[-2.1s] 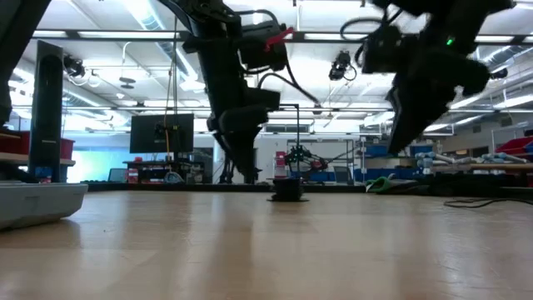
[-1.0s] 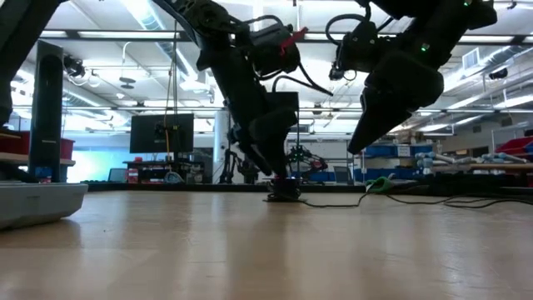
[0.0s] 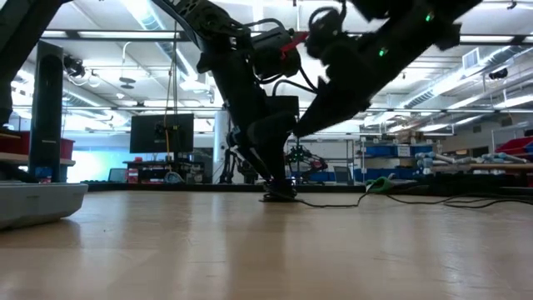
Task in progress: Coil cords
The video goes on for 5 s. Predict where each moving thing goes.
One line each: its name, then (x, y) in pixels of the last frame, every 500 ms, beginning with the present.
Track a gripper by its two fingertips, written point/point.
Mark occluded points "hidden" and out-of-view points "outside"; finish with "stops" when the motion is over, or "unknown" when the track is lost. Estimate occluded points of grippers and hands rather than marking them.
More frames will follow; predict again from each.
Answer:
black cord spool: (280, 190) (269, 191) (264, 190) (262, 190) (293, 184) (316, 178) (312, 178) (307, 178) (300, 178) (291, 180) (284, 188)
thin black cord: (420, 201) (417, 201) (416, 201) (425, 197) (430, 191) (435, 185) (434, 183) (433, 182) (433, 182) (431, 187) (425, 201)
robot's left gripper: (268, 179)/(282, 183) (261, 183)/(271, 187) (256, 177)/(265, 183) (252, 178)/(260, 185) (248, 180)/(255, 185) (250, 180)/(258, 184) (268, 159)/(280, 157) (264, 149)/(280, 154) (280, 152)/(292, 152) (268, 153)/(283, 161) (277, 160)/(289, 164)
robot's right gripper: (296, 133)/(297, 133) (285, 177)/(288, 177) (256, 195)/(264, 193) (333, 190)/(333, 190) (522, 142)/(522, 142) (435, 165)/(434, 164) (413, 151)/(412, 150) (412, 151)/(411, 150) (412, 150)/(411, 150) (410, 150)/(409, 149) (389, 149)/(390, 149)

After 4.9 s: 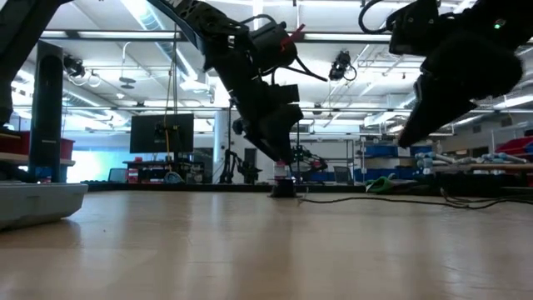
black cord spool: (284, 188) (284, 188) (284, 188) (284, 188) (284, 188) (284, 188) (272, 189) (262, 190) stops
robot's left gripper: (277, 160)/(290, 163) (275, 161)/(286, 165) (275, 162)/(287, 164) (290, 152)/(302, 151) (289, 153)/(301, 154) (278, 166)/(292, 167) (264, 184)/(278, 186) (250, 187)/(263, 187) (251, 189)/(264, 190) stops
robot's right gripper: (402, 147)/(402, 146) (355, 149)/(357, 151) (339, 146)/(340, 148) (339, 146)/(341, 148) (340, 147)/(341, 149) (340, 147)/(341, 149) (340, 147)/(341, 149) (341, 147)/(342, 150) (296, 178)/(299, 178) (288, 189)/(290, 189) (291, 194)/(294, 193)

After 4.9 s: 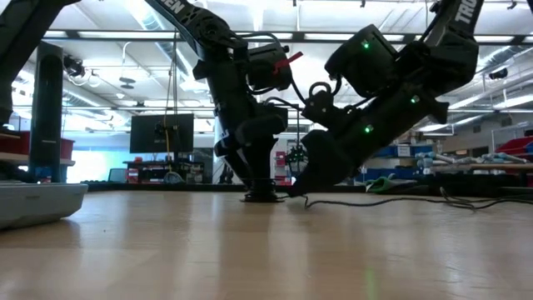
thin black cord: (418, 200) (418, 202) (421, 198) (423, 195) (423, 195) (427, 193) (447, 197) (462, 196) (450, 198) (440, 204) (440, 204)
robot's left gripper: (251, 192)/(265, 193) (253, 192)/(266, 193) (253, 192)/(267, 193) (249, 193)/(263, 193) (249, 193)/(264, 193) (253, 192)/(267, 192) (247, 193)/(263, 192) (247, 192)/(263, 190) (240, 185)/(256, 183) stops
robot's right gripper: (291, 193)/(293, 192) (292, 197)/(299, 195) (331, 203)/(331, 203) (451, 152)/(451, 152) (323, 146)/(329, 148) (297, 199)/(306, 198) (358, 195)/(358, 195) outside outside (391, 137)/(393, 139) (272, 187)/(277, 185)

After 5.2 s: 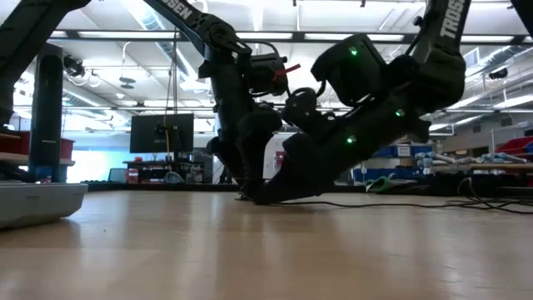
black cord spool: (254, 190) (247, 189) (244, 189) stops
thin black cord: (440, 204) (444, 201) (443, 196) (442, 190) (440, 187) (447, 193) (450, 200) (444, 204) (443, 205) (443, 206) (448, 201)
robot's left gripper: (241, 185)/(257, 183) (233, 186)/(249, 185) (224, 185)/(239, 186) stops
robot's right gripper: (259, 206)/(265, 204) (356, 205)/(356, 205) outside (370, 142)/(370, 140) (269, 189)/(274, 186) (288, 206)/(288, 206) outside (419, 117)/(417, 118) (287, 166)/(289, 161) (288, 208)/(289, 207) (494, 184)/(494, 184)

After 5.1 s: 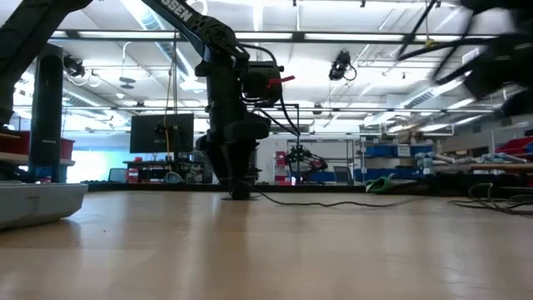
robot's left gripper: (224, 186)/(238, 187) (224, 186)/(239, 187) (224, 186)/(239, 187) (226, 185)/(240, 187) (223, 185)/(237, 187) (228, 187)/(243, 185) (240, 177)/(254, 172) (248, 109)/(258, 98) (207, 109)/(212, 95) (199, 101)/(193, 77) (171, 92)/(158, 66)
robot's right gripper: outside (440, 133)/(439, 132) (286, 153)/(289, 153) (262, 205)/(265, 203) (452, 196)/(452, 196) (507, 146)/(506, 145) (383, 142)/(381, 143) (375, 150)/(375, 155) (392, 175)/(391, 177) (406, 149)/(402, 153) (408, 100)/(406, 104)

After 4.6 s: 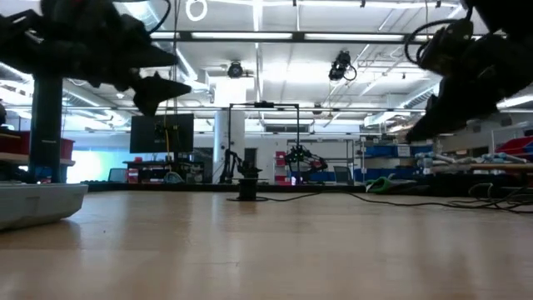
robot's left gripper: (194, 89)/(182, 62) (166, 98)/(154, 73) (151, 99)/(134, 76) (145, 91)/(126, 71) (144, 91)/(124, 69) (146, 97)/(129, 76) (147, 94)/(131, 73) stops
robot's right gripper: (409, 139)/(406, 142) (413, 101)/(410, 105) (434, 95)/(430, 100) (427, 80)/(422, 85) (416, 100)/(411, 103) (418, 136)/(413, 138) stops

